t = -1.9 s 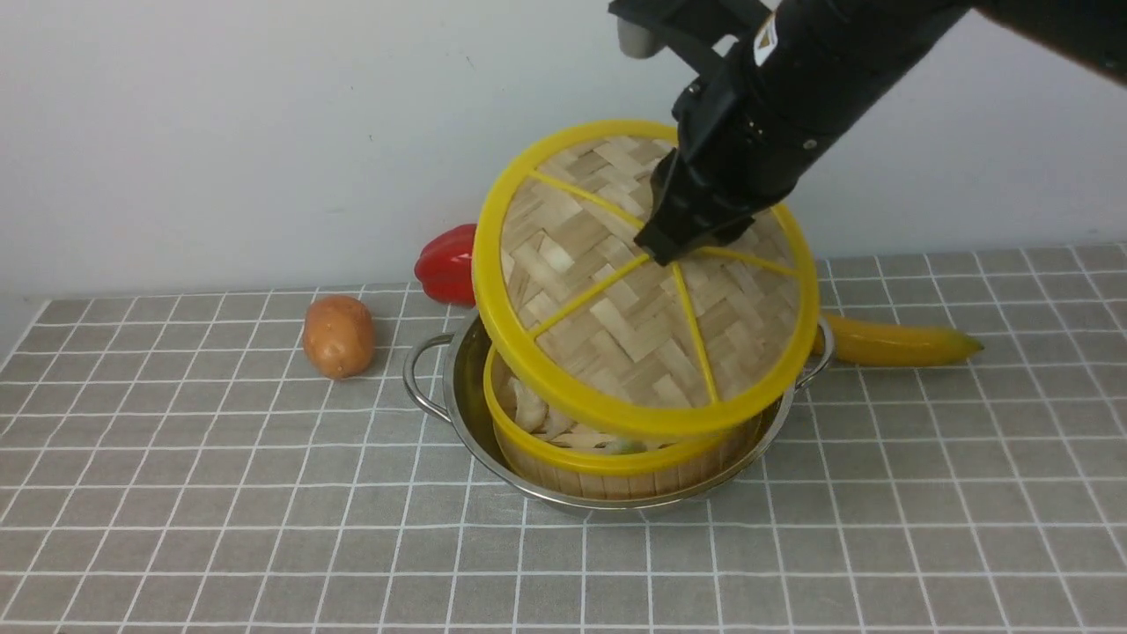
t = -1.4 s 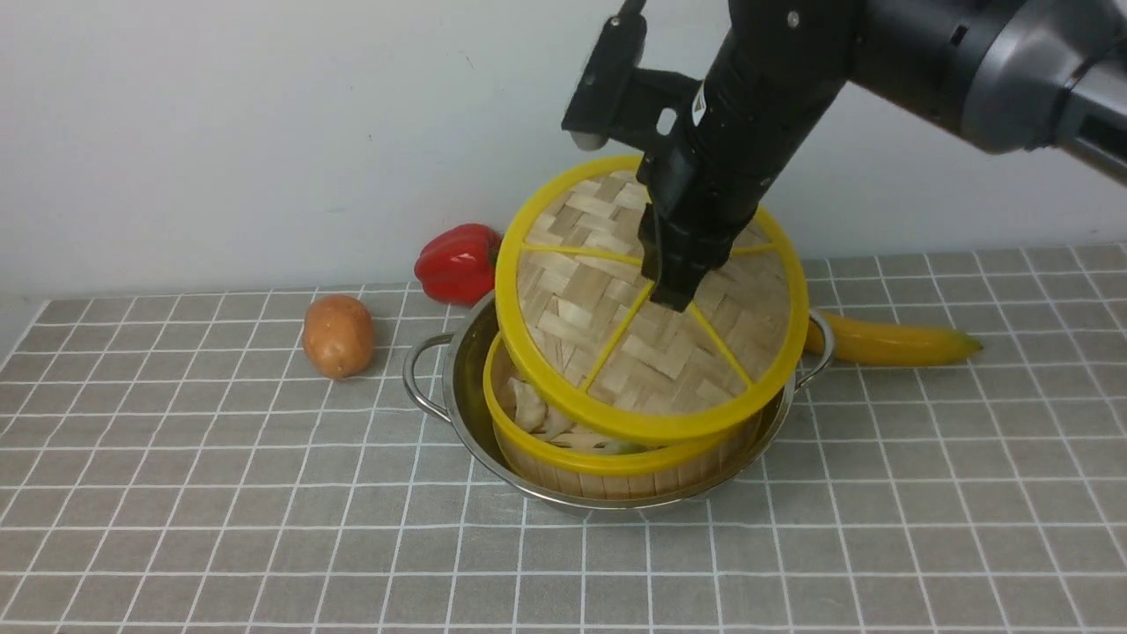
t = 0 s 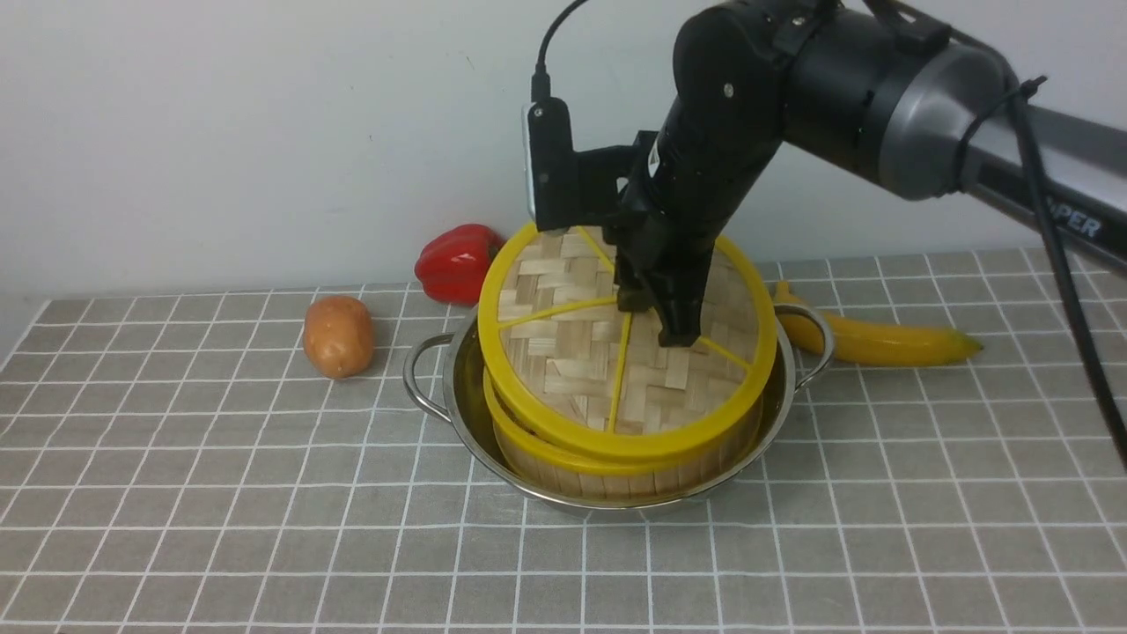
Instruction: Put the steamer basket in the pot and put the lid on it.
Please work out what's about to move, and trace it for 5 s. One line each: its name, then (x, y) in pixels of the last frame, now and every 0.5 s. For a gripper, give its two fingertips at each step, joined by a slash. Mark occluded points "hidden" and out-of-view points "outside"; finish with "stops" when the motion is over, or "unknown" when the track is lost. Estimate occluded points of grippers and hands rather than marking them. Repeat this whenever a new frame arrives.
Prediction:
yellow-rimmed woven bamboo lid: (627, 336) (596, 302) (586, 180) (573, 187) (586, 248) (616, 325) (633, 328) (627, 332) stops
robot's right gripper: (632, 304)/(631, 286) (604, 293)/(602, 274) (610, 164)/(612, 143) (604, 141)/(617, 125) (572, 221)/(588, 210) (620, 305)/(634, 294) (635, 301)/(649, 289) (643, 316)/(653, 302) (622, 301)/(628, 285) (608, 298)/(613, 282) (614, 312)/(619, 296)

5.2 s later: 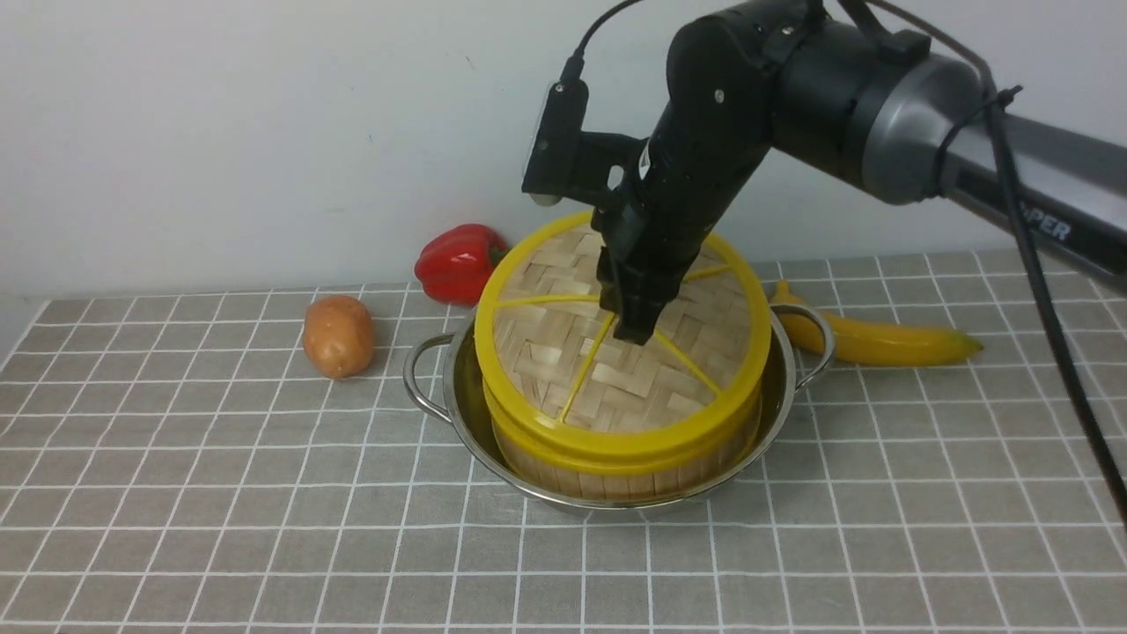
yellow-rimmed woven bamboo lid: (623, 335) (611, 291) (608, 276) (630, 344) (617, 349) (617, 336) (619, 357) stops
robot's right gripper: (615, 304)/(620, 288) (610, 293)/(615, 276) (597, 231)/(605, 214) (623, 307)/(632, 291) (610, 328)/(617, 312) (612, 305)/(617, 289) (610, 330)/(615, 314) (600, 311)/(605, 295) (624, 312)/(630, 297) (609, 320)/(614, 305) (618, 325)/(624, 311)

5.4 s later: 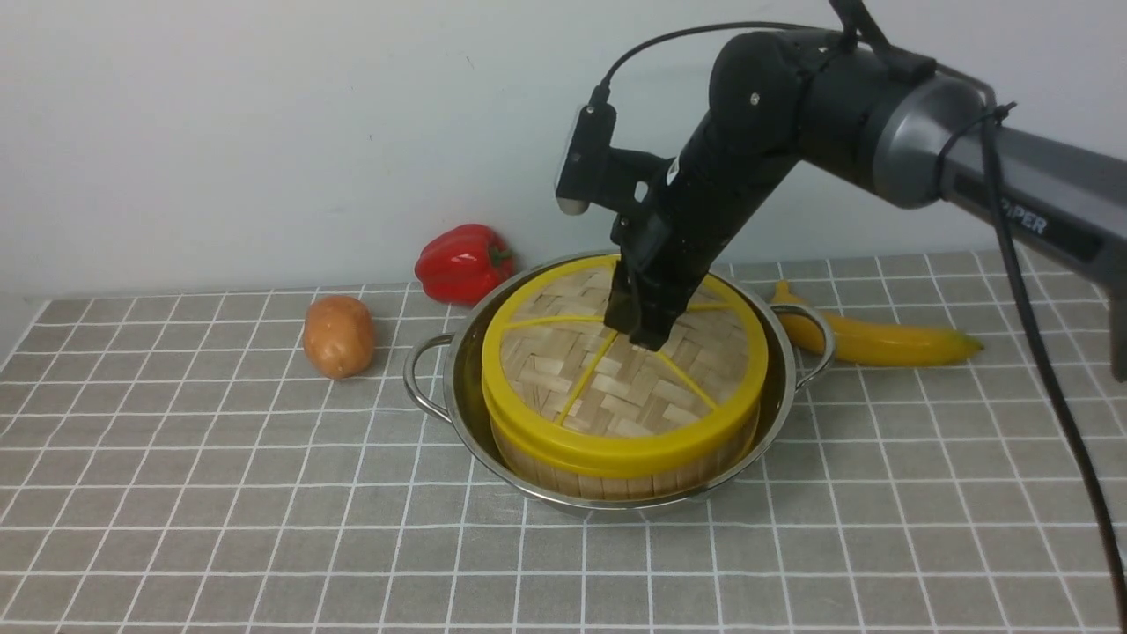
robot's right gripper: (618, 324)/(622, 310) (615, 326)/(617, 310) (600, 325)/(601, 309) (609, 315)/(612, 300) (616, 319)/(619, 304) (608, 320)/(611, 305) (606, 328)/(609, 314) (610, 335)/(618, 303) (644, 162)/(673, 121) (729, 161)/(768, 146) (770, 259)/(812, 251)

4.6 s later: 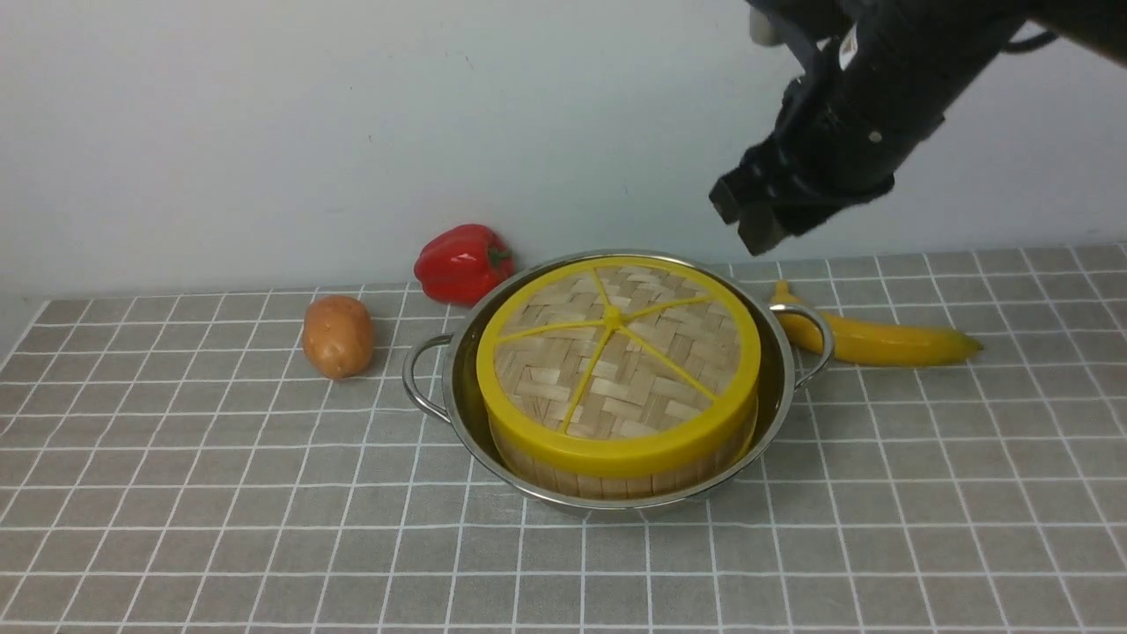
robot's right gripper: (750, 227)/(788, 214) (757, 322)/(798, 311) (799, 489)/(833, 465) (907, 367)/(946, 345) (1054, 273)/(1087, 240) outside outside outside (981, 47)/outside outside (1023, 255)/(1074, 247)

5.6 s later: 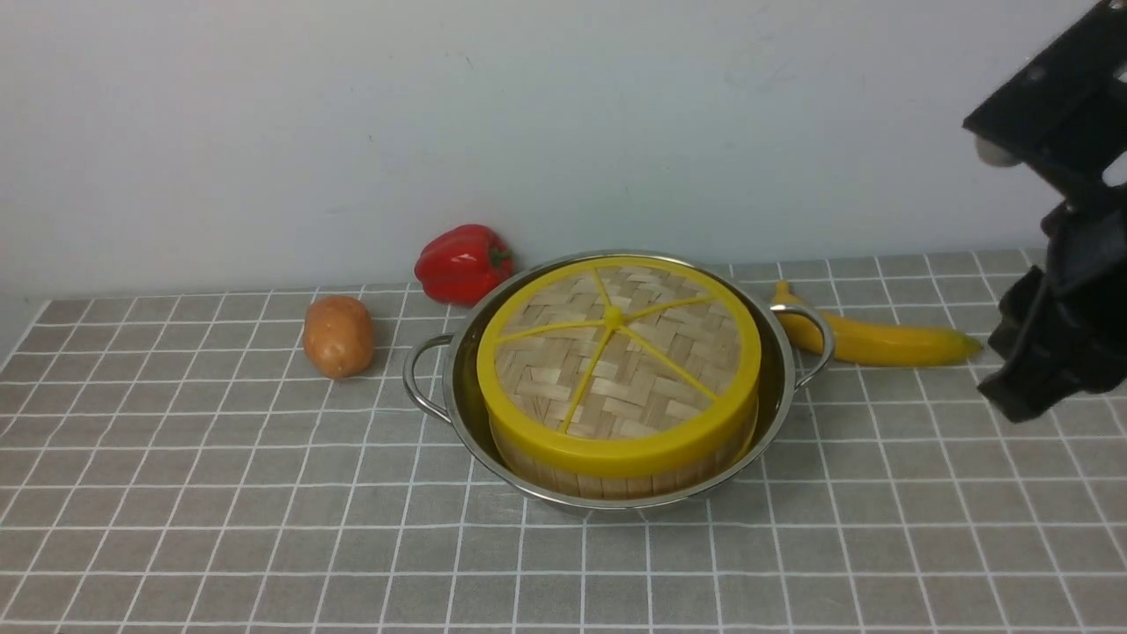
robot's right gripper: (1019, 344)/(1056, 315) (769, 185)/(794, 154) (595, 137)/(610, 121) (502, 119)/(519, 106) (597, 219)/(611, 202) (592, 197)/(607, 179) (619, 211)/(636, 192) (648, 156)/(668, 136) (562, 124)/(584, 103) (627, 151)/(651, 129) (625, 151)/(648, 129)

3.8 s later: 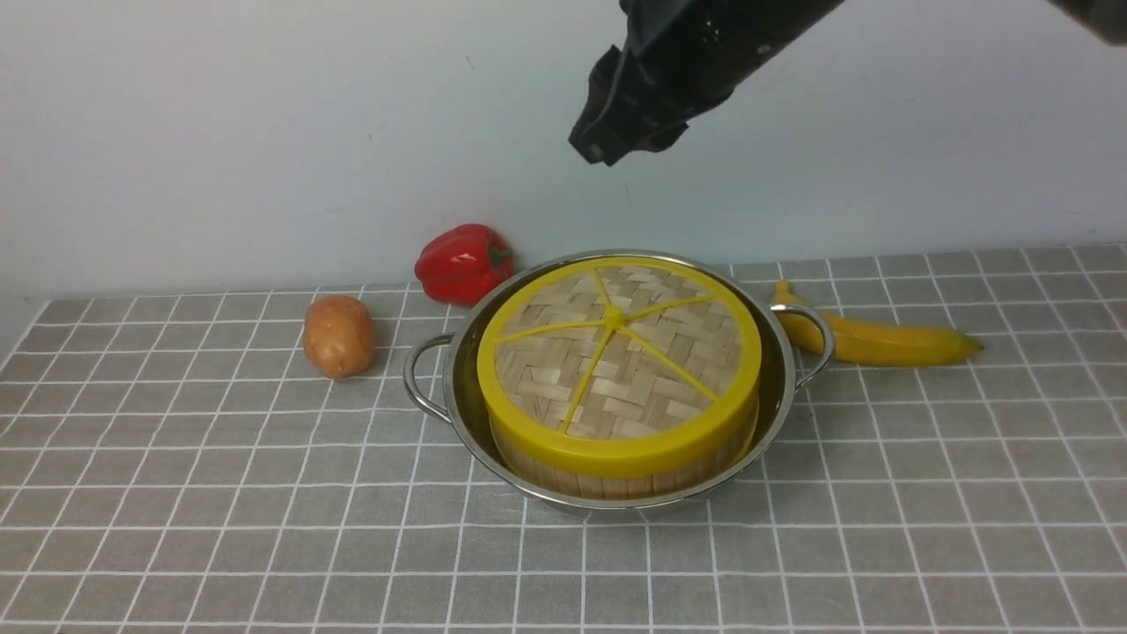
robot's right gripper: (585, 145)/(606, 125) (624, 152)/(646, 130) (627, 151)/(651, 128) (614, 137)/(638, 115) (604, 151)/(628, 130) (605, 154)/(630, 134) (614, 148)/(640, 130) (784, 128)/(817, 112) (873, 232)/(911, 220) (796, 232)/(833, 230) (804, 218)/(841, 219)

